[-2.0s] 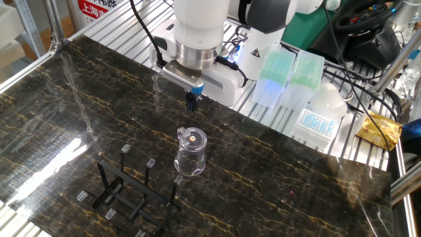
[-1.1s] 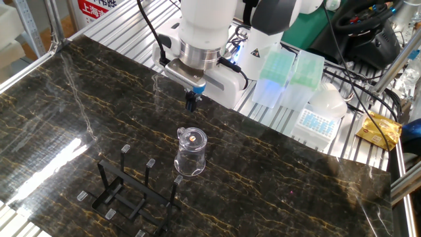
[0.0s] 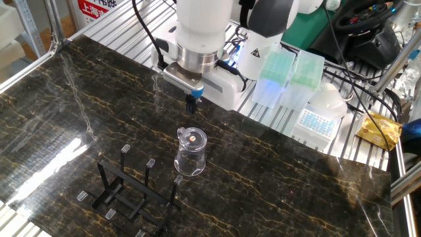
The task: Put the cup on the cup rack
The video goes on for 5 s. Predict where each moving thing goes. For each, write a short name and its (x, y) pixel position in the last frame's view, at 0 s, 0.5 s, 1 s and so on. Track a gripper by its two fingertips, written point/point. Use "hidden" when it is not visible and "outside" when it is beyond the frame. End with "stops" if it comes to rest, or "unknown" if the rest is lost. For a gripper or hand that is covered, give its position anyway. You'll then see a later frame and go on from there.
gripper: (192, 111)/(192, 111) (192, 117)/(192, 117) (189, 123)/(189, 123) (188, 127)/(188, 127) (189, 127)/(189, 127) (189, 128)/(189, 128) (190, 129)/(190, 129) (190, 129)/(190, 129) (190, 129)/(190, 129) (190, 131)/(190, 131) (191, 135)/(191, 135)

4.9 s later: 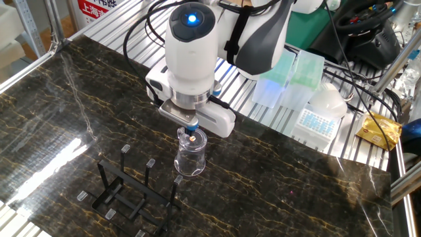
gripper: (191, 134)/(191, 134) (191, 137)/(191, 137) (192, 138)/(192, 138) (190, 139)/(190, 139) (191, 139)/(191, 139) (191, 139)/(191, 139) (191, 139)/(191, 139) (191, 139)/(191, 139) (180, 132)/(206, 148) stops

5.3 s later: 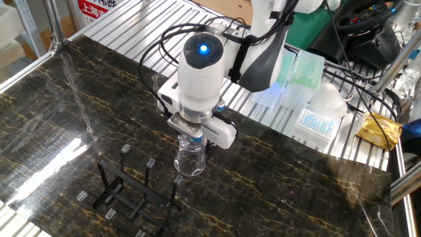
clear plastic cup: (191, 153) (191, 153) (191, 153) (191, 153) (191, 153) (191, 153) (191, 153) (191, 151) (191, 145) (191, 138) (190, 133)
gripper: (182, 135)/(207, 150) (180, 137)/(206, 152) (181, 137)/(206, 152) (181, 138)/(206, 152) (181, 138)/(206, 152) (181, 138)/(206, 152) (181, 138)/(206, 152) (183, 138)/(204, 150) (184, 131)/(206, 144) (182, 120)/(205, 134) (182, 115)/(205, 131)

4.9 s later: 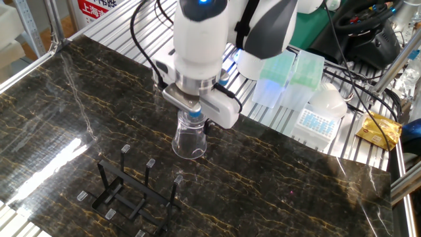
clear plastic cup: (191, 134) (188, 132) (182, 128) (181, 128) (178, 128) (177, 129) (171, 132) (165, 137) (162, 140) (158, 145) (156, 152)
gripper: (182, 116)/(205, 131) (180, 113)/(203, 129) (174, 109)/(197, 126) (170, 109)/(193, 126) (170, 108)/(192, 126) (170, 109)/(192, 127) (165, 111)/(187, 129) (156, 117)/(179, 136) (153, 121)/(176, 140) (151, 127)/(173, 145) (149, 131)/(172, 149)

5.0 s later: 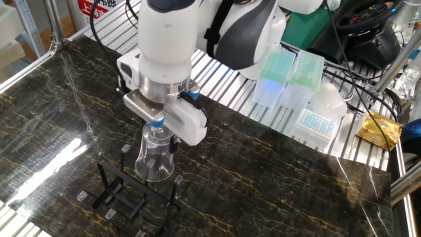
clear plastic cup: (156, 152) (155, 156) (153, 161) (153, 163) (149, 165) (149, 169) (150, 171) (149, 173) (149, 176) stops
gripper: (149, 131)/(172, 149) (147, 137)/(169, 155) (145, 142)/(168, 160) (145, 144)/(168, 161) (141, 146)/(164, 163) (142, 151)/(164, 168) (142, 152)/(164, 169) (141, 154)/(163, 171) (141, 157)/(163, 174) stops

